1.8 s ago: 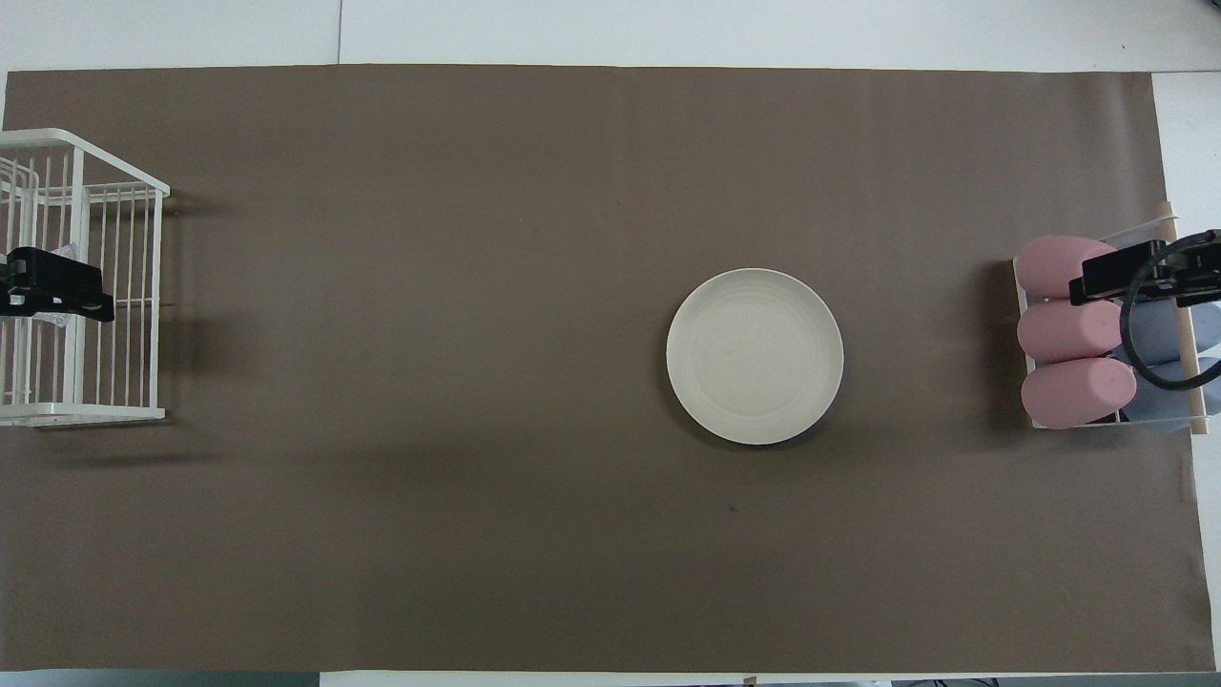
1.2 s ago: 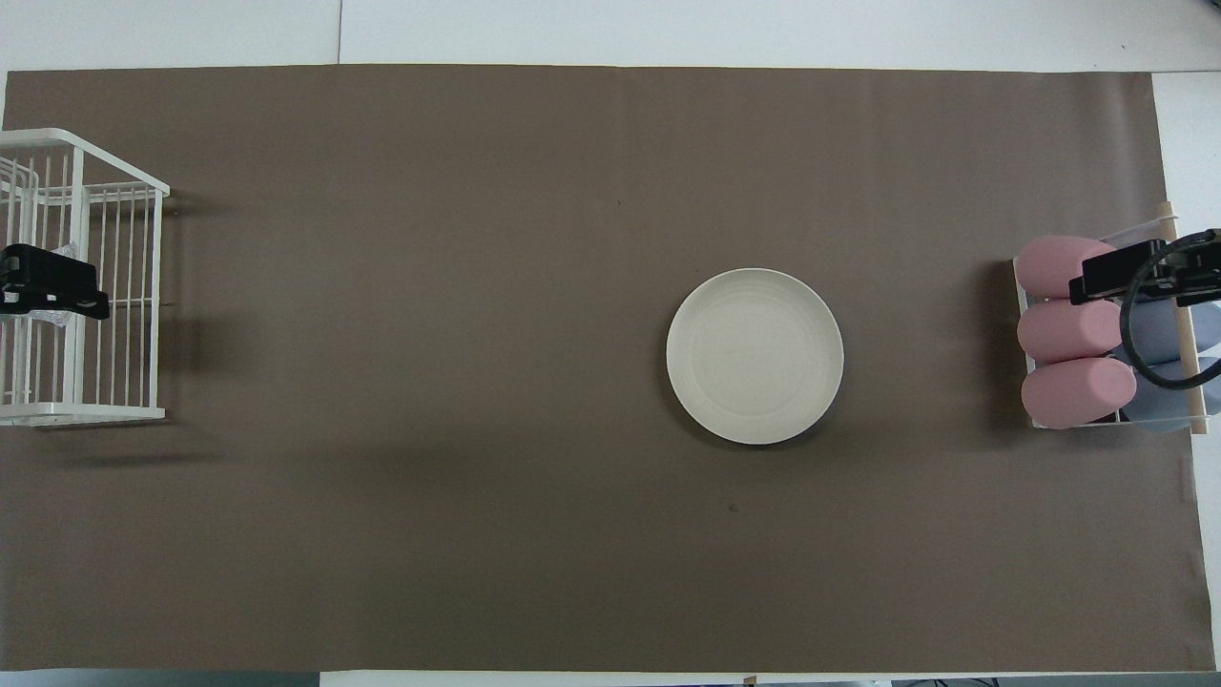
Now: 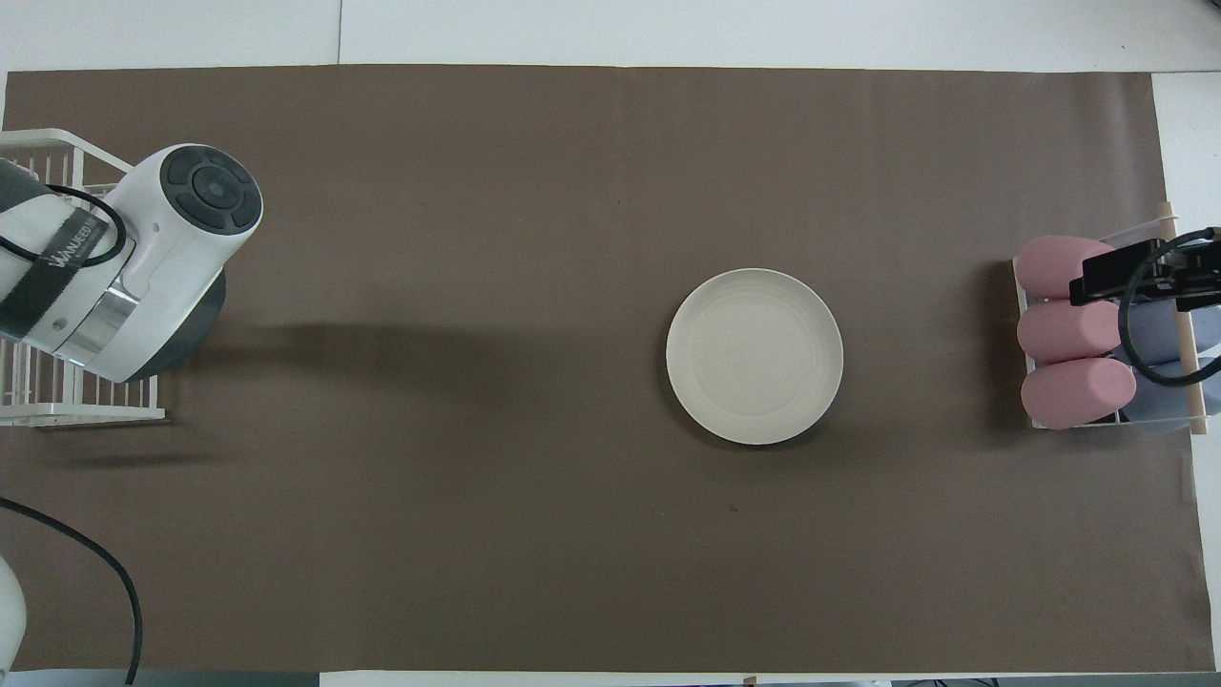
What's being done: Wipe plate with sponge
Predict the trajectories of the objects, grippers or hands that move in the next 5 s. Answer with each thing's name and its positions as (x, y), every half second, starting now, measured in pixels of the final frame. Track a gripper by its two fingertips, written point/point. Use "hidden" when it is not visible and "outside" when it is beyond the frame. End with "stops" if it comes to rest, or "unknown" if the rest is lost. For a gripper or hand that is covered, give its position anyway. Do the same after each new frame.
silver mesh sponge: hidden hidden hidden hidden hidden (17, 298) (124, 296) (252, 327) (366, 359) (472, 383) (492, 382)
robot's left gripper: (137, 284)/(36, 278) (113, 285)/(12, 278) (101, 285)/(2, 279) (67, 286)/(23, 284) (45, 283)/(41, 283) (11, 261)/(7, 261) (102, 276)/(99, 278) (214, 309)/(213, 311) (351, 355)/(351, 357) (436, 368)/(437, 369) (458, 367)/(458, 368)
robot's right gripper: (1178, 296)/(1077, 292) (1113, 345)/(1017, 294) (971, 400)/(920, 302) (848, 446)/(826, 336) (817, 417)/(801, 311) (715, 398)/(715, 295) (614, 378)/(626, 279) (617, 390)/(626, 292) (620, 387)/(629, 288) (610, 402)/(613, 305) (562, 425)/(562, 327)

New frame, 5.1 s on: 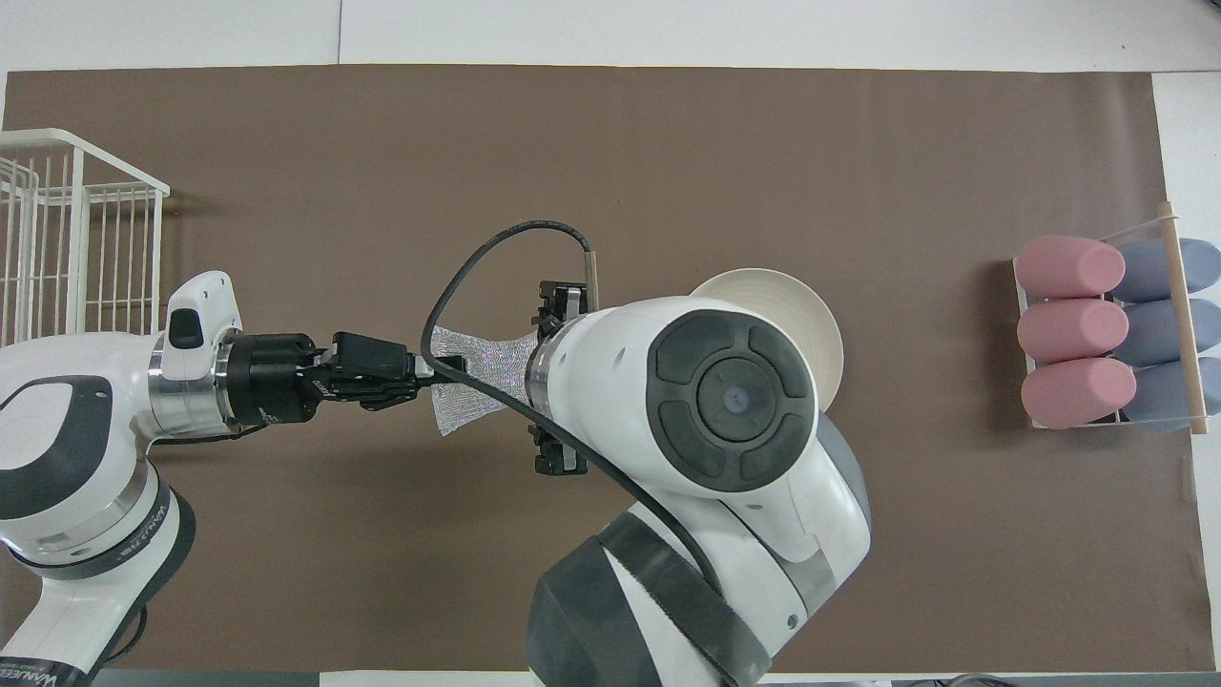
silver mesh sponge: (494, 382) (500, 382) (501, 384) (530, 372) (630, 334) (680, 372) (734, 369) (766, 362) (727, 378) (734, 378) (773, 365)
robot's left gripper: (459, 366)/(460, 367) (467, 367)/(467, 368) (468, 370)/(469, 372) (465, 364)/(469, 380) (449, 366)/(452, 396) (379, 320)/(376, 352) (334, 308)/(319, 343) (310, 310)/(288, 343) stops
robot's right gripper: (541, 423)/(542, 326) (525, 424)/(519, 331) (520, 386)/(519, 368) (521, 382)/(520, 372) (666, 313)/(664, 304) (702, 369)/(700, 362) (734, 361)/(731, 354) (788, 344)/(784, 338) (742, 364)/(738, 357) (751, 360)/(747, 354) (789, 347)/(785, 341)

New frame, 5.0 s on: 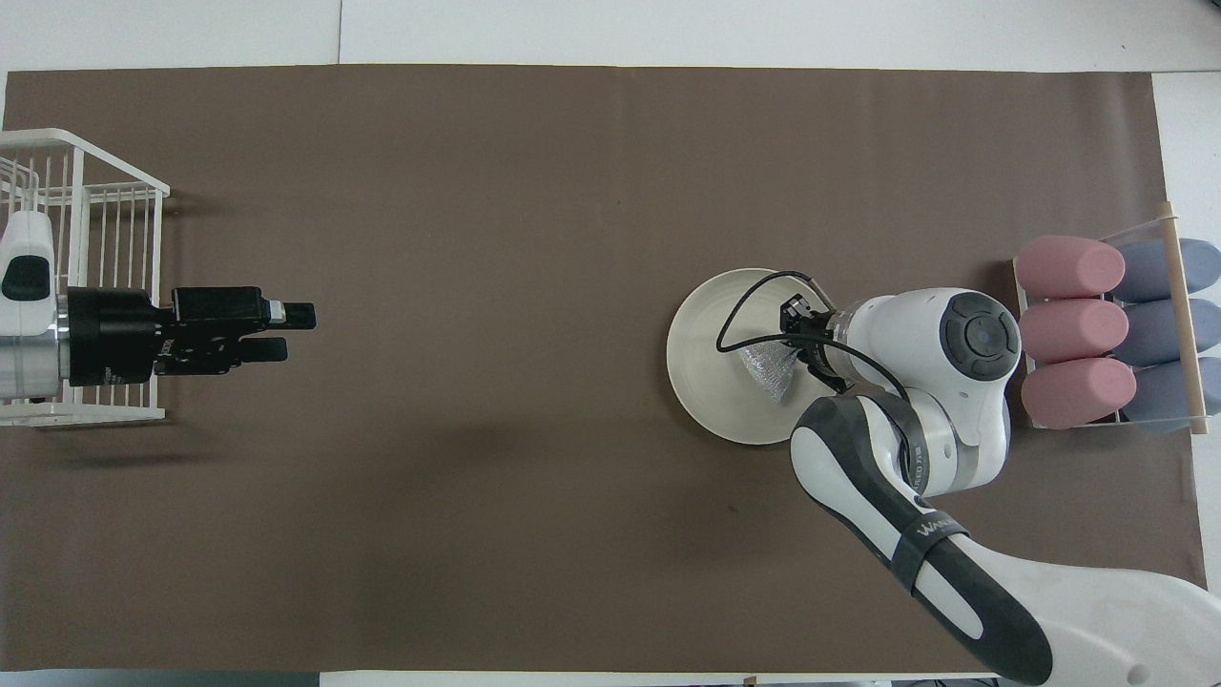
silver mesh sponge: (773, 365) (728, 384) (702, 385) (642, 404) (625, 415) (624, 416) (622, 418) (622, 418) (619, 417) (612, 413) (567, 400)
robot's left gripper: (308, 314)/(283, 346) (308, 314)/(283, 345) (309, 313)/(283, 345) (312, 314)/(286, 346) (359, 320)/(338, 353) (485, 364)/(465, 388) (588, 407)/(565, 426) (627, 420)/(607, 432) (623, 423)/(620, 425) (619, 421)/(617, 422) (564, 407)/(562, 409)
robot's right gripper: (789, 347)/(785, 341) (733, 370)/(730, 364) (729, 370)/(725, 363) (665, 397)/(662, 389) (647, 411)/(646, 401) (647, 411)/(646, 401) (645, 413)/(643, 403) (645, 413)/(643, 403) (644, 414)/(642, 404) (656, 432)/(642, 381) (812, 432)/(744, 366)

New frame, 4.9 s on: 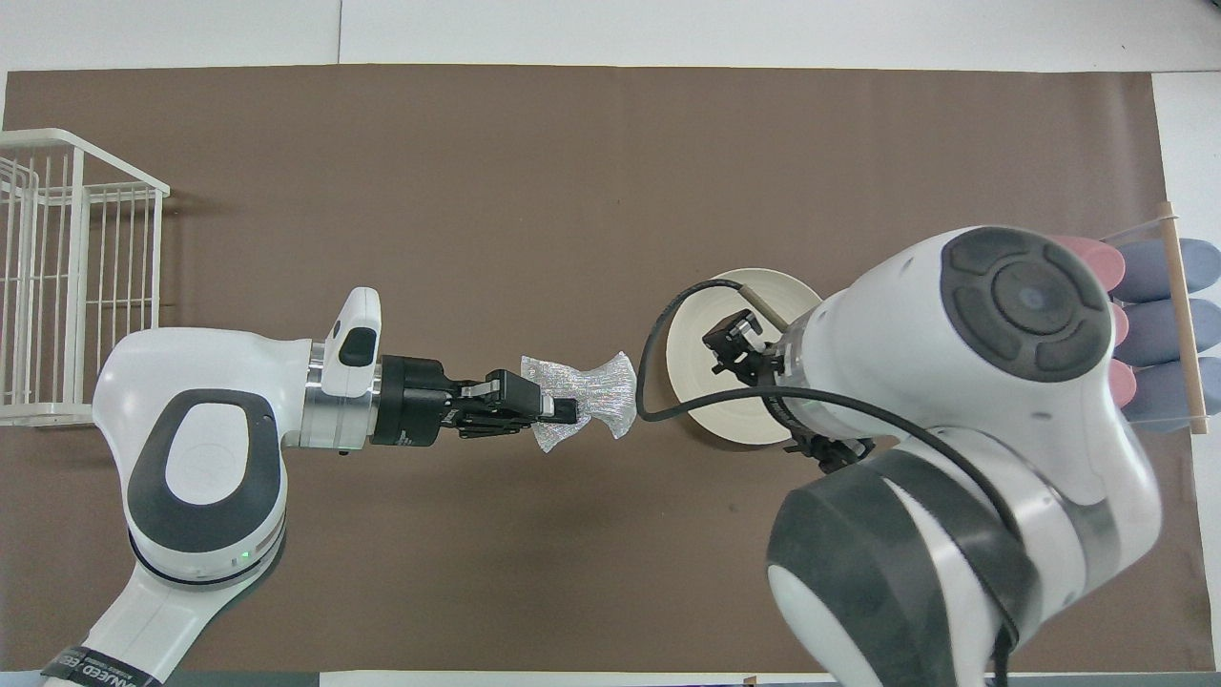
silver mesh sponge: (578, 401) (498, 395) (421, 389) (318, 383) hidden hidden hidden hidden hidden hidden hidden
robot's left gripper: (578, 408)/(576, 410) (490, 403)/(487, 405) (421, 399)/(416, 401) (328, 386)/(322, 388) (190, 376)/(182, 377) (84, 317)/(75, 316) (33, 279)/(25, 278) (6, 278)/outside (31, 277)/(23, 277) (53, 273)/(27, 270) (102, 275)/(6, 269)
robot's right gripper: (785, 438)/(721, 367) (939, 390)/(856, 346) (957, 372)/(868, 359) (1037, 332)/(945, 338) (1143, 315)/(1044, 317) (1151, 298)/(1049, 302) stops

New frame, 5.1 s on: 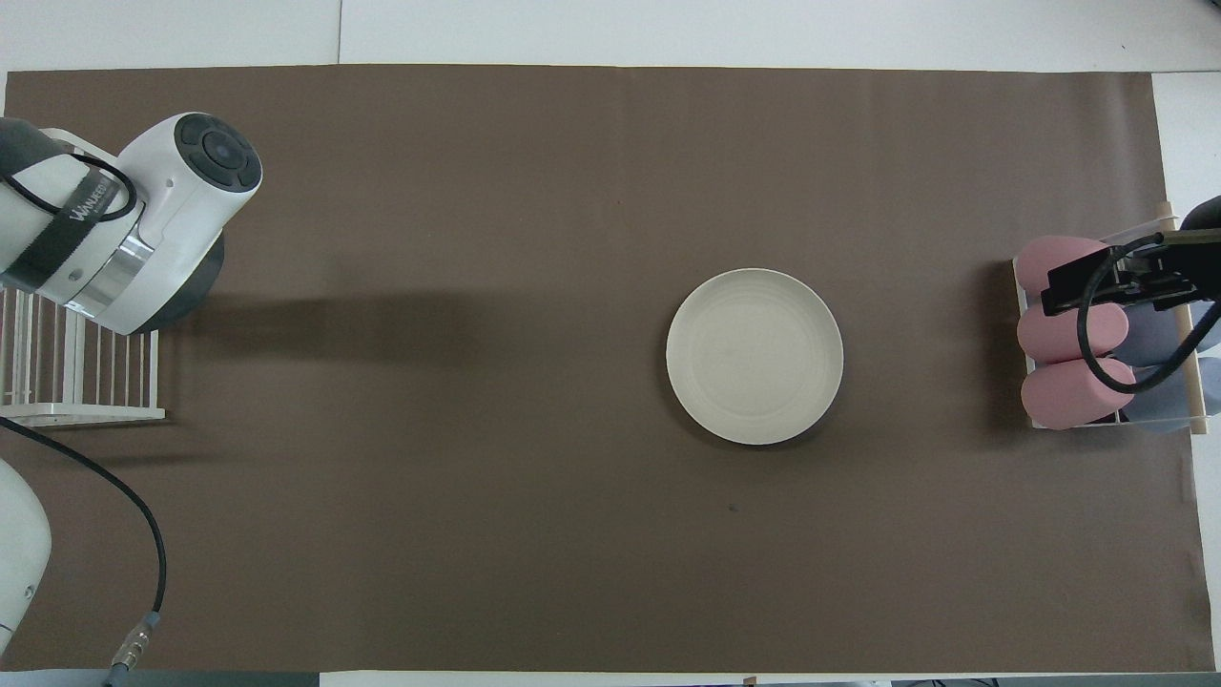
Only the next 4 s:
robot's left gripper: (106, 273)/(6, 268) (107, 245)/outside (119, 251)/(14, 283) (92, 296)/outside (124, 303)/(24, 340) (107, 320)/outside (129, 336)/(24, 339) (124, 314)/(20, 321) (120, 292)/(17, 301)
robot's right gripper: (1154, 296)/(1050, 302) (1131, 297)/(1027, 303) (1121, 299)/(1016, 302) (1124, 293)/(1019, 295) stops

